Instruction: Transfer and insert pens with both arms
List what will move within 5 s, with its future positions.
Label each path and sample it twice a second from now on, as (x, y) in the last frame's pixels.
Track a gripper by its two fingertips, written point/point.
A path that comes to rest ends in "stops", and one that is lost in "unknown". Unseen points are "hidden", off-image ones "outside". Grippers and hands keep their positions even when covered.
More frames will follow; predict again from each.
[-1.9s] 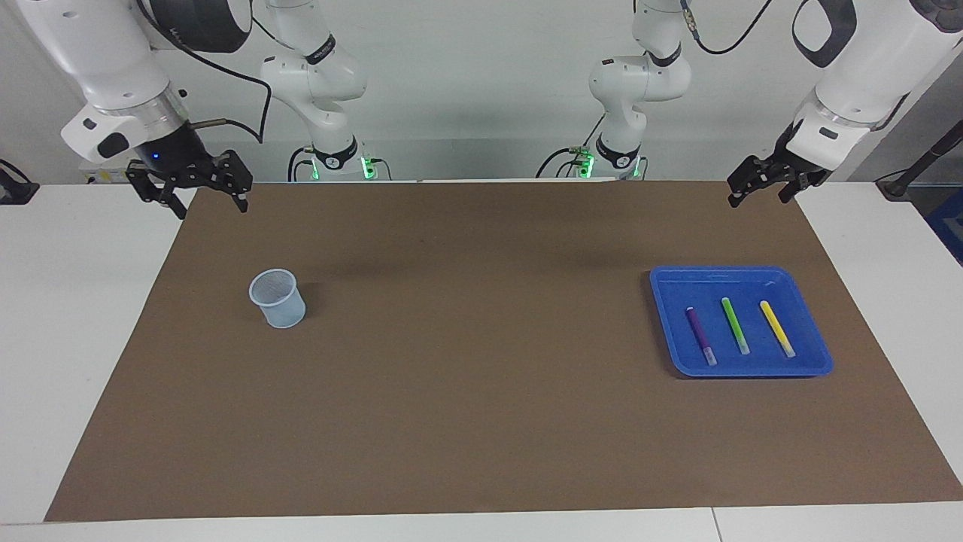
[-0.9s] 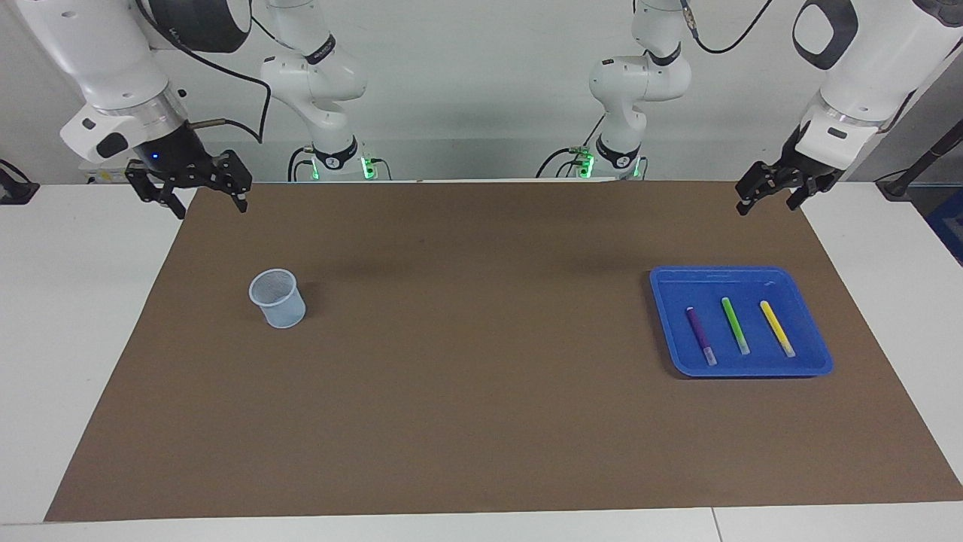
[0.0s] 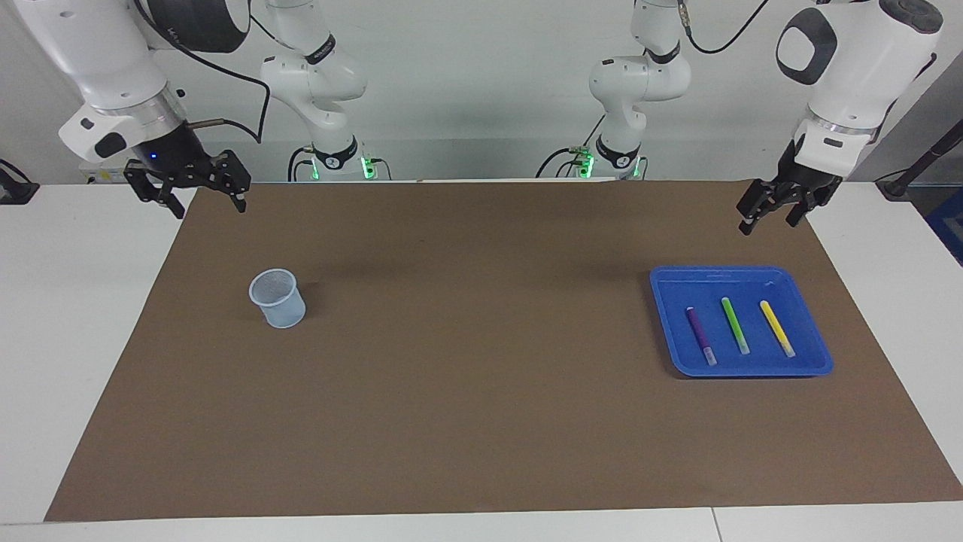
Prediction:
purple pen: (700, 336) (700, 336) (700, 336) (700, 336) (700, 335) (701, 334) (706, 323) (666, 285) (591, 246) (528, 216) (503, 206)
robot's left gripper: (746, 230)/(790, 222) (730, 277)/(772, 270) (715, 324)/(755, 316) (701, 338)/(738, 330) (689, 344)/(717, 336) (699, 341)/(705, 340) (704, 327)/(710, 324) (670, 294)/(673, 289) (585, 256)/(586, 250) (528, 214)/(527, 207) (500, 214)/(498, 207)
robot's right gripper: (183, 215)/(241, 209) (183, 215)/(241, 209) (182, 214)/(239, 209) (217, 215)/(273, 207) (292, 209)/(342, 198) (323, 205)/(371, 191) (332, 198)/(378, 183) (363, 198)/(406, 180) (412, 208)/(452, 188) (435, 220)/(475, 199) (457, 215)/(495, 195)

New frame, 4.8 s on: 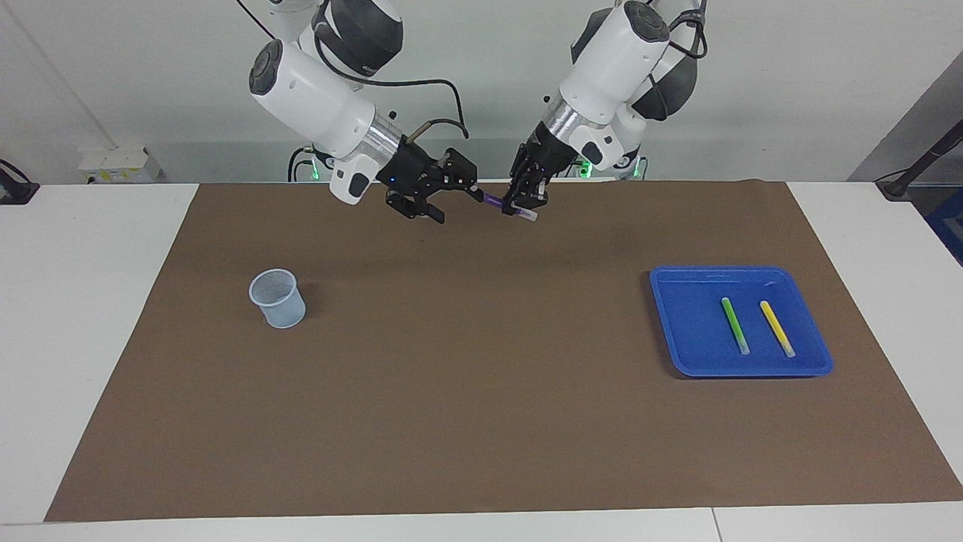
purple pen: (506, 205) (501, 207) (496, 209) (494, 209) (473, 216) (429, 227) (350, 239) (289, 247) (276, 252) (272, 257) (269, 265)
robot's left gripper: (505, 213)/(504, 206) (500, 216)/(498, 209) (499, 217)/(497, 211) (499, 217)/(497, 210) (526, 234)/(512, 201) (645, 270)/(609, 234) (723, 279)/(680, 246) (756, 278)/(732, 247) (764, 287)/(773, 262) (738, 318)/(771, 306) (717, 337)/(757, 331)
robot's right gripper: (446, 218)/(482, 199) (461, 215)/(494, 197) (477, 210)/(487, 205) (477, 210)/(487, 205) (470, 214)/(480, 209) (419, 229)/(429, 225) (337, 238)/(347, 237) (273, 247)/(283, 246) (268, 250)/(279, 249) (259, 253)/(269, 252) (264, 261)/(274, 260)

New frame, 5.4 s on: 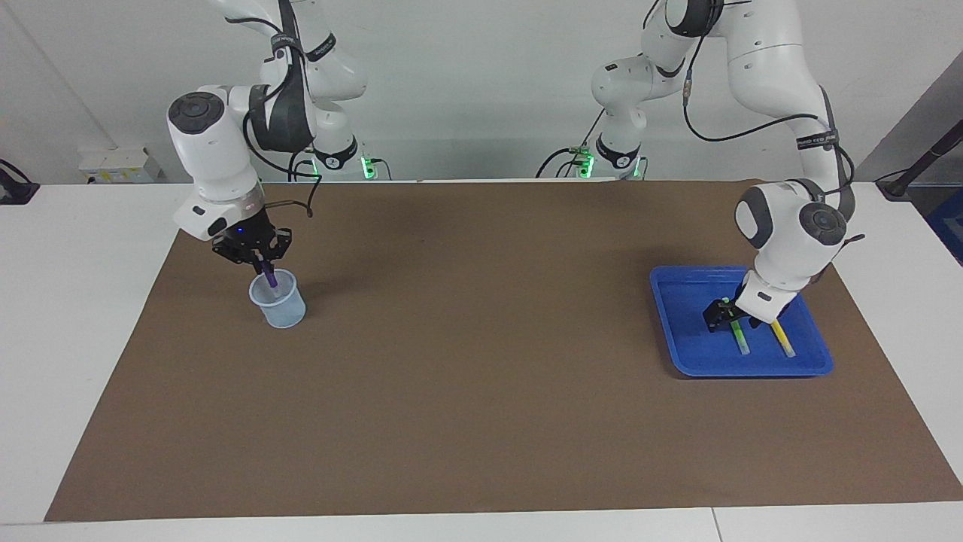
purple pen: (268, 275) (271, 283) (281, 294) (285, 298) (283, 298) stops
green pen: (736, 325) (736, 325) (735, 326) (734, 325) (723, 322) (704, 319) (669, 295) (581, 262) (520, 242) (508, 225) (504, 208)
robot's left gripper: (712, 330)/(752, 326) (716, 322)/(748, 318) (725, 322)/(732, 321) (725, 320)/(731, 319) (720, 318)/(725, 315) (695, 323)/(695, 317) (681, 303)/(678, 296) (581, 271)/(579, 264) (503, 246)/(502, 238) (504, 222)/(502, 215) (496, 211)/(495, 204)
robot's right gripper: (261, 269)/(271, 268) (260, 276)/(273, 275) (241, 274)/(287, 268) (248, 259)/(296, 252) (289, 244)/(333, 232) (337, 236)/(377, 217) (383, 229)/(420, 204) (427, 219)/(463, 191) (450, 212)/(486, 183) (450, 224)/(486, 197) (458, 227)/(489, 205)

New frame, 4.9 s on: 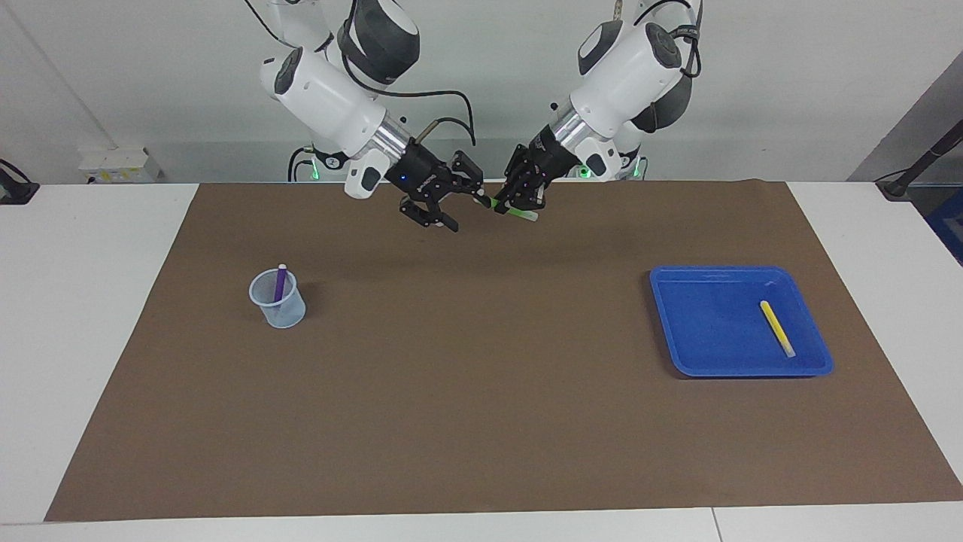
green pen: (506, 208) (497, 209) (497, 209) (498, 212) (497, 211) (488, 213) (437, 230) (389, 238) (281, 249) (263, 261) (265, 267)
robot's left gripper: (499, 211)/(498, 204) (490, 213)/(488, 206) (490, 214)/(489, 207) (492, 216)/(490, 209) (491, 215)/(490, 209) (496, 219)/(493, 205) (620, 261)/(591, 223) (712, 273)/(670, 238) (739, 276)/(702, 244) (770, 271)/(757, 244) (771, 285)/(789, 262)
robot's right gripper: (458, 228)/(488, 205) (460, 226)/(490, 203) (472, 221)/(488, 210) (477, 218)/(493, 207) (482, 215)/(490, 209) (468, 220)/(476, 214) (429, 234)/(438, 229) (354, 246)/(364, 244) (276, 254)/(287, 253) (254, 256)/(265, 255) (253, 259)/(263, 259)

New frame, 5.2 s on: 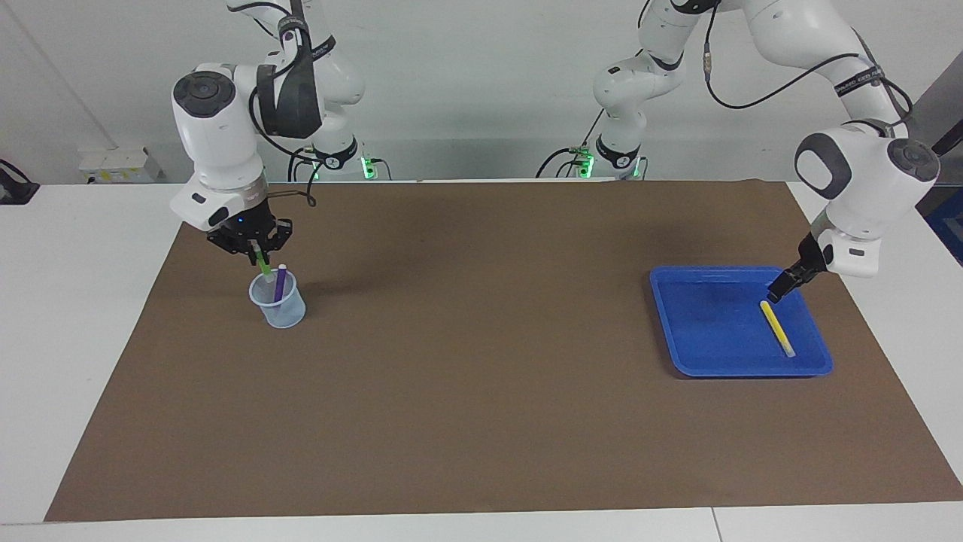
green pen: (266, 269) (269, 277) (272, 284) (278, 293) (284, 301) stops
yellow pen: (776, 328) (776, 328) (776, 328) (773, 330) (768, 332) (764, 328) (741, 313) (676, 296) (609, 260) (537, 213) (495, 201)
robot's left gripper: (774, 296)/(801, 275) (765, 328)/(799, 315) (761, 335)/(794, 323) (755, 338)/(782, 328) (764, 336)/(771, 334) (762, 331)/(767, 328) (742, 318)/(744, 313) (677, 303)/(676, 296) (579, 273)/(577, 266) (547, 220)/(545, 213) (491, 208)/(490, 201)
robot's right gripper: (255, 261)/(265, 261) (261, 271)/(271, 270) (262, 278)/(272, 277) (251, 278)/(282, 275) (243, 271)/(292, 267) (267, 250)/(314, 244) (324, 238)/(367, 225) (376, 223)/(414, 203) (435, 212)/(473, 186) (449, 209)/(487, 183) (454, 204)/(492, 178)

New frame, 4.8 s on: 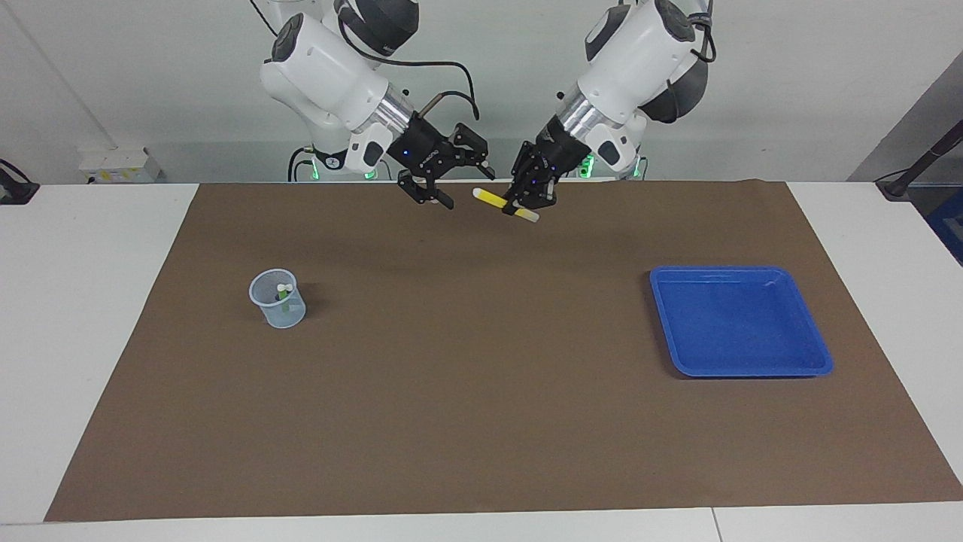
yellow pen: (506, 205) (487, 198) (486, 197) (486, 196) (481, 198) (439, 216) (358, 237) (282, 249) (260, 246) (255, 245) (261, 262)
robot's left gripper: (512, 213)/(510, 206) (489, 206)/(488, 199) (485, 203)/(484, 196) (486, 202)/(485, 196) (488, 204)/(486, 193) (558, 236)/(541, 198) (687, 260)/(662, 225) (749, 253)/(742, 223) (746, 234)/(771, 214) (751, 251)/(788, 235) (726, 259)/(766, 247)
robot's right gripper: (454, 205)/(492, 178) (458, 204)/(492, 180) (469, 201)/(486, 189) (475, 198)/(484, 192) (474, 199)/(483, 193) (438, 218)/(448, 213) (351, 242)/(362, 240) (278, 251)/(291, 250) (248, 245)/(260, 244) (246, 244)/(258, 243) (252, 254)/(261, 253)

